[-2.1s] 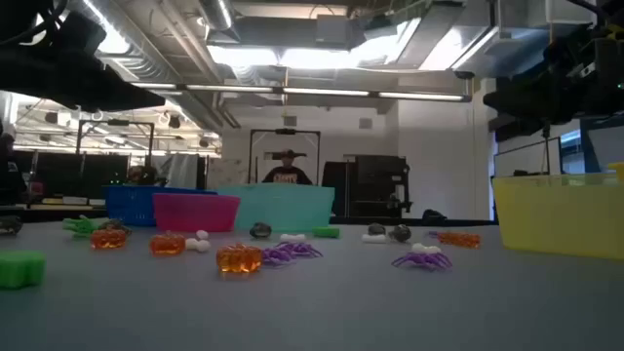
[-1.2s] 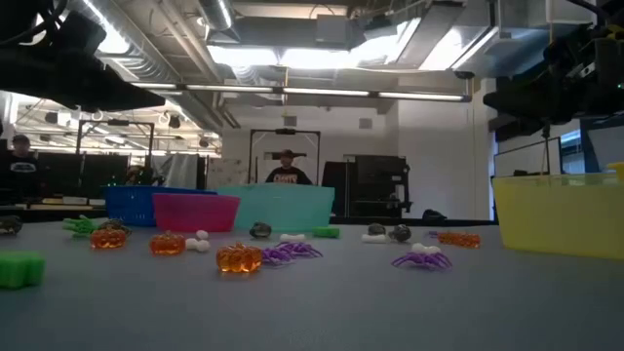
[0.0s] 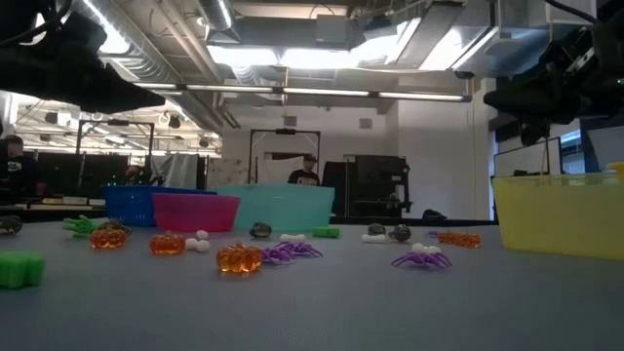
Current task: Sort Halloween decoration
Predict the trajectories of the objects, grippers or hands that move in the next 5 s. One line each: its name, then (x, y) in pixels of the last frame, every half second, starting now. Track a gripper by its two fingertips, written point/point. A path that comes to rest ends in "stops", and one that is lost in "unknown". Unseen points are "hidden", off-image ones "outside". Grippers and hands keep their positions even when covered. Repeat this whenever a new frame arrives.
robot's right gripper: (485, 100)/(485, 100) (493, 41)/(487, 53) (490, 26)/(480, 51) (439, 62)/(439, 79) (413, 129)/(416, 136) (421, 195)/(422, 194) (430, 220)/(429, 218) (436, 239)/(435, 236) stops

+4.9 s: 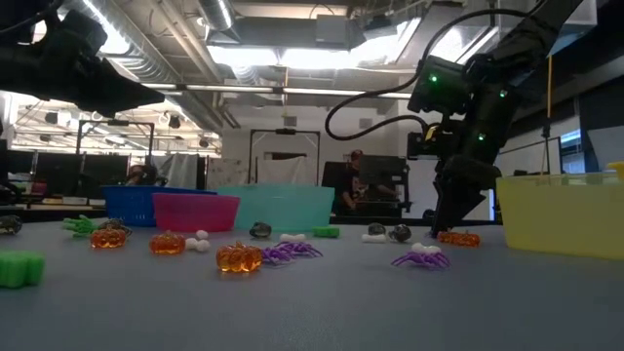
purple toy spider: (440, 235) (414, 214) (473, 176) (532, 138) hidden hidden hidden hidden hidden hidden hidden
robot's left gripper: (164, 97)/(164, 97) (164, 97)/(164, 97) (164, 97)/(164, 97) (164, 97)/(164, 97) (164, 98)/(164, 97) (167, 87)/(164, 81) (182, 55)/(178, 45) (213, 58)/(211, 48) (202, 76)/(202, 63) (158, 141)/(158, 131) (103, 192)/(105, 188)
robot's right gripper: (438, 240)/(437, 239) (410, 219)/(410, 219) (408, 155)/(406, 163) (541, 121)/(533, 135) (591, 126)/(569, 141) (582, 131)/(553, 148) (519, 133)/(496, 138) (423, 79)/(408, 89) (434, 135)/(416, 141) (421, 136)/(405, 141) (420, 135)/(404, 141)

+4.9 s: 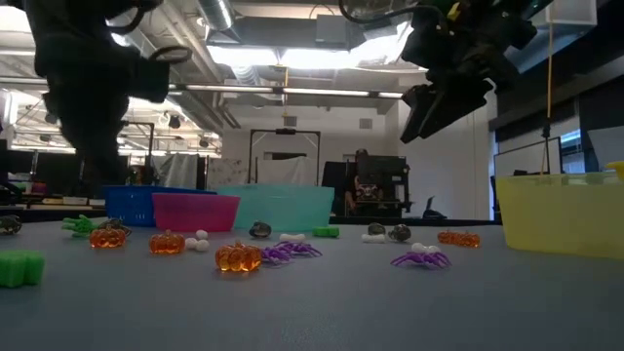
green skeleton hand toy: (84, 227) (84, 227) (84, 227) (102, 214) (126, 196) (160, 179) (212, 161) hidden hidden hidden hidden
robot's left gripper: (109, 186)/(111, 182) (85, 217)/(87, 217) (73, 237)/(74, 239) (71, 240)/(71, 241) (75, 232)/(75, 232) (190, 170)/(190, 169) (225, 160)/(225, 160) (189, 169)/(189, 169) (162, 169)/(164, 170) stops

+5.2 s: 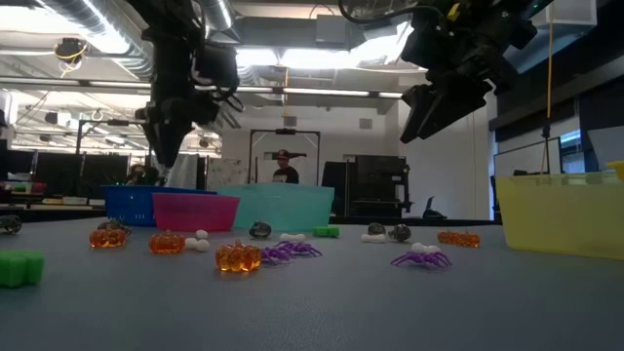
robot's left gripper: (164, 163)/(170, 164) (155, 128)/(160, 121) (146, 115)/(148, 104) (116, 96)/(99, 72) (51, 101)/outside outside outside outside outside outside outside

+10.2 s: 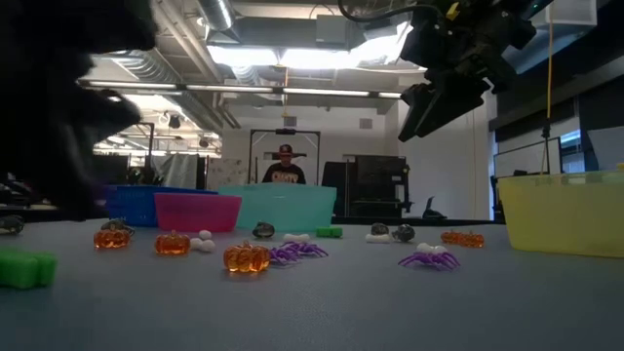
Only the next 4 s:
purple toy spider: (98, 198) (248, 176) (349, 117) hidden hidden hidden hidden (541, 126) (542, 130)
robot's left gripper: (97, 214)/(97, 214) (261, 184)/(261, 184) (353, 122)/(353, 122) (365, 102)/(365, 102) (386, 43)/(386, 43) (448, 11)/(448, 11) (535, 52)/(535, 52) (530, 133)/(530, 133) (530, 138)/(540, 134)
robot's right gripper: (416, 134)/(401, 139) (409, 129)/(395, 134) (382, 106)/(371, 111) (370, 92)/(361, 98) (346, 49)/(341, 57) outside outside outside outside

